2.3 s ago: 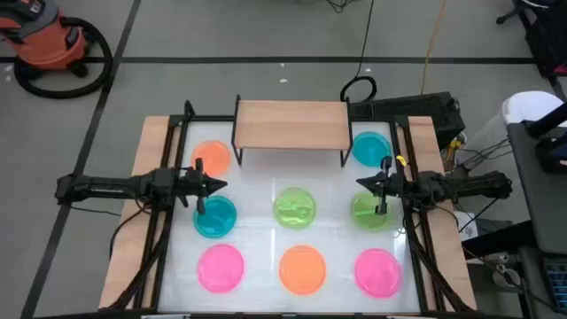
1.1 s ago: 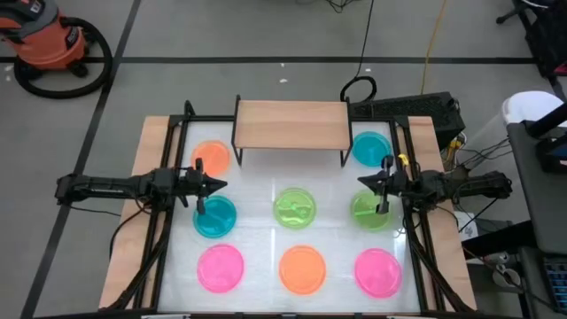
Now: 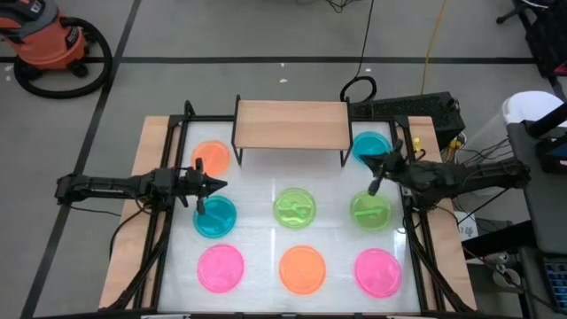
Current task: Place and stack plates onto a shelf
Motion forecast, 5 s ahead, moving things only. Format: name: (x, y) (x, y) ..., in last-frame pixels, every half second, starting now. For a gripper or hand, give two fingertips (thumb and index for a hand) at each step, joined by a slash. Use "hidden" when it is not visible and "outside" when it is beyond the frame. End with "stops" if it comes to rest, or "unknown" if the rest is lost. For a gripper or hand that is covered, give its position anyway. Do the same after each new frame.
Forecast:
teal plate: (371, 149) (371, 149) (371, 149) (371, 149) (371, 149) (373, 142) (375, 130) (370, 115) (343, 117) (323, 126) (321, 128)
robot's right gripper: (359, 156)/(359, 156) (355, 166)/(359, 159) (362, 168)/(368, 162) (361, 167)/(367, 161) (363, 165)/(369, 160) (366, 162)/(366, 162) (368, 148)/(368, 148) (357, 125)/(357, 125) (321, 142)/(321, 142) (315, 143)/(315, 143) (312, 145)/(312, 143)

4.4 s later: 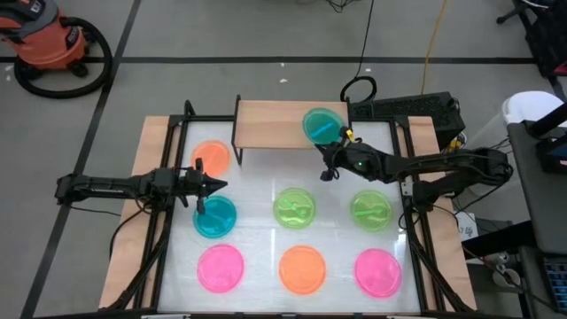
robot's left gripper: (228, 184)/(228, 185) (228, 184)/(228, 185) (228, 184)/(228, 185) (228, 184)/(228, 185) (228, 184)/(228, 185) (227, 182)/(227, 183) (222, 172)/(222, 173) (231, 184)/(231, 185) (255, 225)/(255, 227) (238, 214)/(238, 223) (227, 224)/(229, 233)
robot's right gripper: (315, 143)/(315, 143) (312, 144)/(312, 143) (309, 145)/(311, 140) (318, 174)/(320, 168) (319, 191)/(319, 184) (319, 195)/(320, 189) stops

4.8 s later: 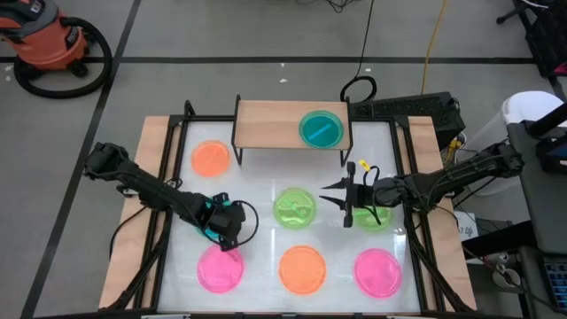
teal plate: (214, 216) (213, 214) (212, 212) (222, 205) (239, 196) (256, 186) (302, 135) (321, 127) stops
robot's left gripper: (237, 220)/(238, 228) (226, 225)/(228, 234) (225, 226)/(226, 234) (217, 220)/(219, 225) (211, 227)/(211, 227) (242, 215)/(242, 215) (289, 154)/(289, 154) (307, 145)/(307, 145) (311, 138)/(309, 144) (293, 146)/(293, 155) (256, 167)/(258, 175)
robot's right gripper: (319, 195)/(320, 189) (319, 195)/(320, 189) (319, 195)/(320, 189) (320, 195)/(320, 189) (320, 195)/(320, 189) (320, 195)/(320, 189) (322, 197)/(323, 191) (336, 193)/(336, 186) (335, 195)/(335, 189) (336, 192)/(337, 186) (326, 206)/(327, 200)

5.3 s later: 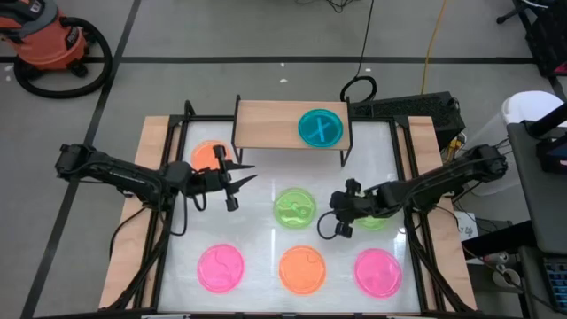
green plate: (371, 210) (371, 210) (371, 210) (371, 209) (367, 207) (360, 206) (339, 200) (325, 159) (322, 124) stops
robot's left gripper: (256, 167)/(257, 175) (256, 168)/(258, 176) (257, 167)/(258, 175) (257, 167)/(258, 175) (257, 168)/(259, 176) (257, 162)/(259, 170) (257, 164)/(259, 172) (257, 164)/(259, 172) (257, 164)/(259, 172) (258, 165)/(259, 173) (263, 182)/(263, 190)
robot's right gripper: (332, 213)/(333, 208) (348, 219)/(349, 214) (358, 225)/(360, 220) (359, 228)/(361, 223) (362, 225)/(362, 224) (361, 223)/(361, 223) (343, 215)/(343, 215) (323, 171)/(323, 171) (316, 131)/(316, 131) (308, 140)/(308, 138) (316, 146)/(319, 137)

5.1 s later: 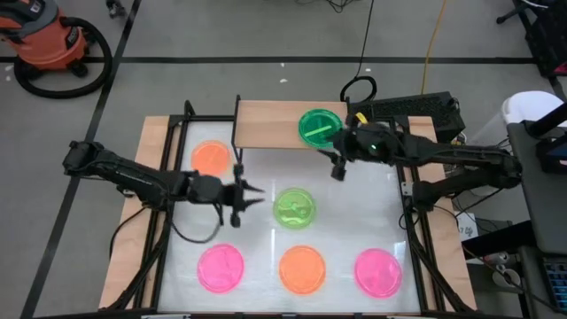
green plate: (294, 208) (294, 208) (294, 208) (299, 185) (303, 163) (308, 132) (322, 125) stops
human hand: outside outside outside outside outside (71, 215)/(66, 228) (53, 185)/(64, 184) outside outside outside outside
robot's left gripper: (265, 193)/(265, 201) (277, 224)/(275, 230) (285, 219)/(282, 224) (286, 220)/(286, 221) (291, 209)/(291, 209) (297, 151)/(297, 151) (313, 142)/(313, 143) (312, 137)/(311, 141) (309, 123)/(308, 132) (287, 119)/(288, 129) (271, 146)/(273, 156)
robot's right gripper: (317, 151)/(320, 141) (323, 204)/(322, 194) (328, 206)/(327, 195) (328, 206)/(327, 196) (328, 206)/(327, 195) (329, 204)/(328, 193) (329, 204)/(328, 193) (329, 204)/(328, 193) (328, 205)/(327, 194) (328, 203)/(328, 193) (329, 200)/(329, 190)

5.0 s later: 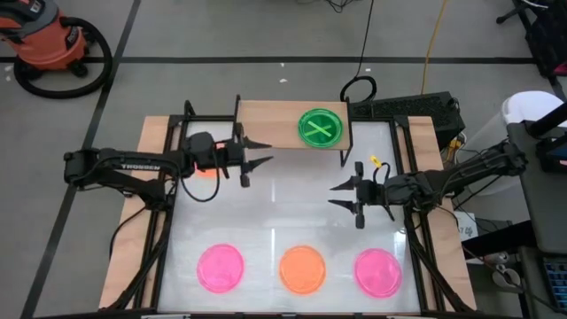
pink plate: (377, 273) (377, 273) (377, 273) (377, 273) (377, 273) (377, 273) (376, 273) (370, 272) (349, 257) (317, 208) (284, 148)
robot's left gripper: (271, 146)/(273, 156) (273, 152)/(274, 163) (273, 154)/(274, 164) (266, 158)/(266, 168) (237, 157)/(237, 167) (237, 157)/(237, 168) (237, 157)/(238, 168) (237, 157)/(238, 168) (238, 158)/(238, 168) (237, 156)/(238, 167) (239, 152)/(241, 162)
robot's right gripper: (329, 200)/(329, 190) (330, 205)/(330, 196) (331, 205)/(331, 197) (330, 206)/(330, 197) (346, 223)/(346, 216) (360, 243)/(360, 236) (366, 253)/(366, 246) (368, 251)/(368, 251) (357, 239)/(357, 239) (326, 187)/(326, 187) (301, 135)/(301, 135)

